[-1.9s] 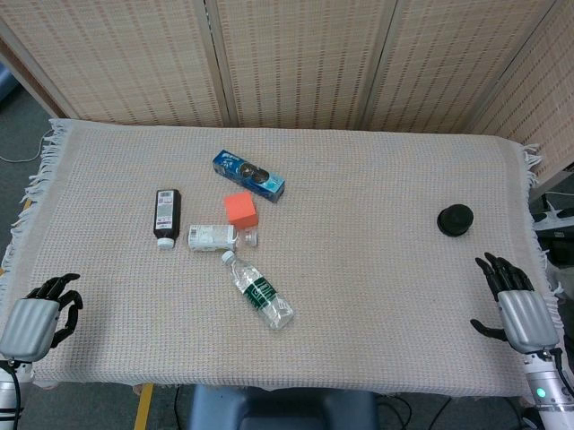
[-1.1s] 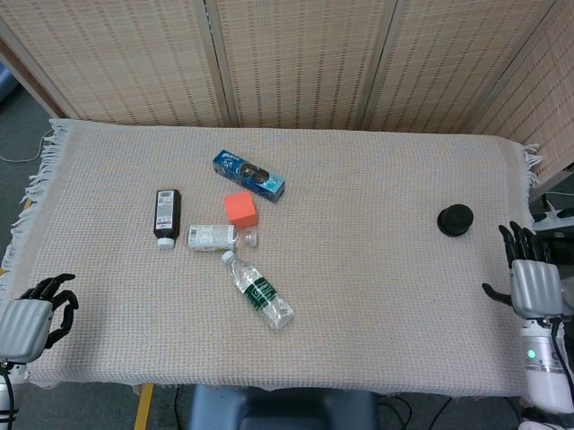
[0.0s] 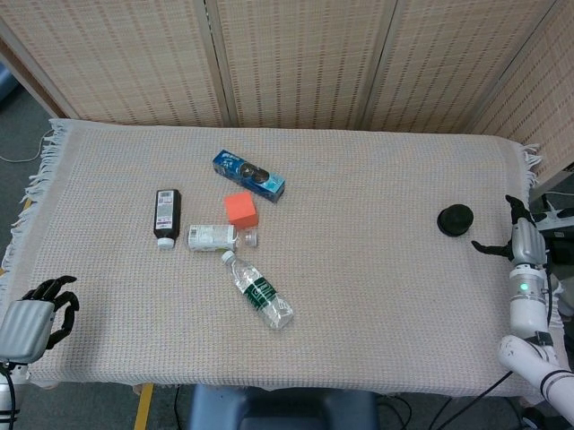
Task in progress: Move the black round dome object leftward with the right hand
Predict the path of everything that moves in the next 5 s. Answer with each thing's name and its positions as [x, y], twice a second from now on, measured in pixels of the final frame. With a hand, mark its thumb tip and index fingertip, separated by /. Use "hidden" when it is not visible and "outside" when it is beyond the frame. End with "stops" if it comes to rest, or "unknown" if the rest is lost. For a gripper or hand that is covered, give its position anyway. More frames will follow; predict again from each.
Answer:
black round dome cover: [455, 219] [455, 219] [455, 219] [455, 219] [455, 219] [454, 220] [454, 220] [454, 220] [453, 221] [450, 222] [427, 220]
black round base with white dice: [453, 223] [453, 223] [453, 223] [453, 223] [453, 223] [453, 223] [452, 223] [452, 223] [451, 223] [448, 224] [425, 222]
right robot hand: [473, 242]/[507, 197] [453, 241]/[482, 198] [444, 237]/[472, 194] [441, 235]/[467, 192] [441, 235]/[465, 194] [442, 236]/[464, 197] [442, 236]/[461, 199] [443, 236]/[460, 202] [443, 236]/[459, 202] [440, 237]/[455, 202] [421, 236]/[430, 201]

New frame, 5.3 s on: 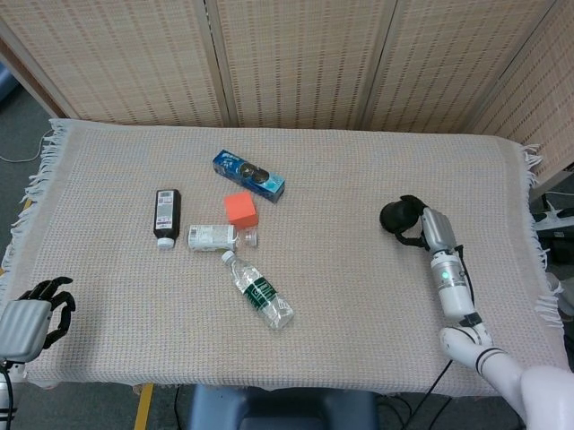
black round dome cover: [398, 217] [394, 239] [391, 231] [388, 226] [396, 236] [386, 243] [397, 220] [391, 226] [378, 245] [388, 240] [375, 258]
black round base with white dice: [396, 219] [391, 241] [387, 233] [385, 228] [392, 238] [383, 246] [395, 222] [388, 228] [374, 247] [385, 242] [373, 261]
right robot hand: [396, 234]/[401, 198] [393, 257]/[391, 220] [389, 249]/[389, 211] [388, 244]/[388, 205] [395, 254]/[390, 216] [386, 261]/[380, 224] [396, 239]/[397, 199] [392, 244]/[392, 205] [381, 262]/[374, 226] [389, 258]/[381, 221] [379, 274]/[371, 238]

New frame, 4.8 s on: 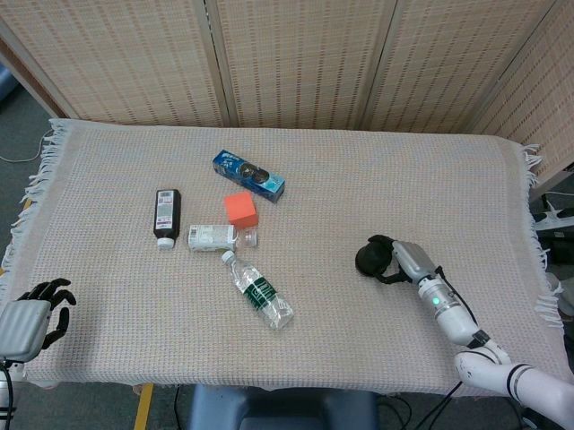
black round dome cover: [373, 259] [378, 257] [379, 260] [378, 260] [378, 261] [378, 261] [379, 259] [382, 256] [384, 252] [392, 248] [414, 255]
black round base with white dice: [371, 262] [376, 259] [378, 262] [377, 262] [377, 262] [377, 262] [377, 262] [380, 259] stops
right robot hand: [378, 275]/[369, 239] [382, 272]/[374, 237] [386, 275]/[375, 240] [386, 278]/[377, 232] [385, 275]/[374, 229] [382, 272]/[367, 237] [381, 271]/[369, 242] [384, 270]/[372, 243] [386, 266]/[374, 240] [393, 262]/[382, 235] [415, 269]/[406, 238]

